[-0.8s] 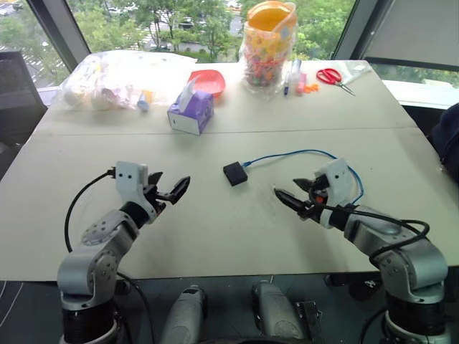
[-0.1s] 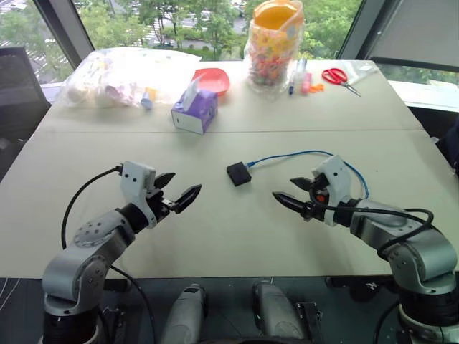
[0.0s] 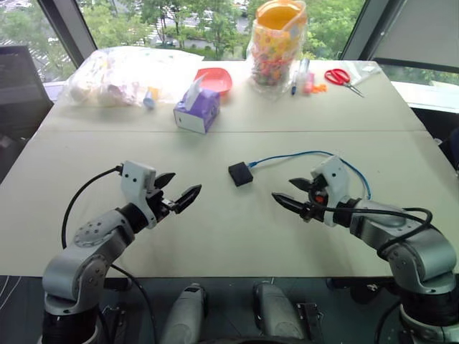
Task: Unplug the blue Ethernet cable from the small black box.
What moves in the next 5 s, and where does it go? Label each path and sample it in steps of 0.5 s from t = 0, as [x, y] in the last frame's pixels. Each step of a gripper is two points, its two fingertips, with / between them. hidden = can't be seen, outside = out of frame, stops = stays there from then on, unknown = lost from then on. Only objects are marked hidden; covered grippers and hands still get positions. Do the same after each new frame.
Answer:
small black box: [237, 173] [237, 173] [237, 173] [232, 173] [225, 162] [223, 149] [217, 152] [215, 162] [213, 171] stops
blue Ethernet cable: [321, 158] [321, 158] [321, 158] [318, 161] [310, 163] [306, 159] [304, 160] [304, 164] [303, 169] stops
left gripper: [176, 173]/[202, 185] [178, 177]/[204, 191] [181, 181]/[206, 197] [181, 182]/[206, 199] [182, 171]/[205, 188] [195, 156]/[212, 172] [212, 152]/[222, 164] [219, 161]/[222, 171] [218, 169]/[220, 181] [218, 171]/[220, 183] [218, 171]/[220, 184]
right gripper: [288, 180]/[271, 193] [272, 173]/[263, 185] [256, 166]/[254, 176] [242, 163]/[244, 170] [236, 154]/[238, 158] [234, 138]/[236, 143] [230, 139]/[232, 147] [236, 139]/[233, 167] [237, 150]/[233, 181] [232, 161]/[228, 180] [229, 167]/[226, 177]

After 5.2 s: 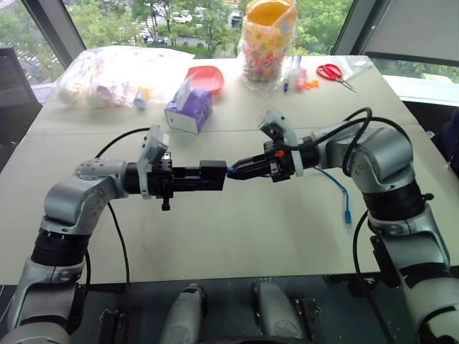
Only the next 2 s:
small black box: [213, 175] [212, 181] [211, 175] [217, 166] [217, 165]
blue Ethernet cable: [304, 172] [307, 173] [326, 170] [337, 166] [341, 164]
left gripper: [218, 172]/[220, 185] [216, 178]/[218, 190] [215, 172]/[218, 183] [219, 162]/[223, 172] [219, 159]/[225, 168]
right gripper: [229, 169]/[227, 176] [234, 174]/[232, 181] [260, 163]/[251, 172] [276, 148]/[258, 160] [280, 145]/[259, 159]

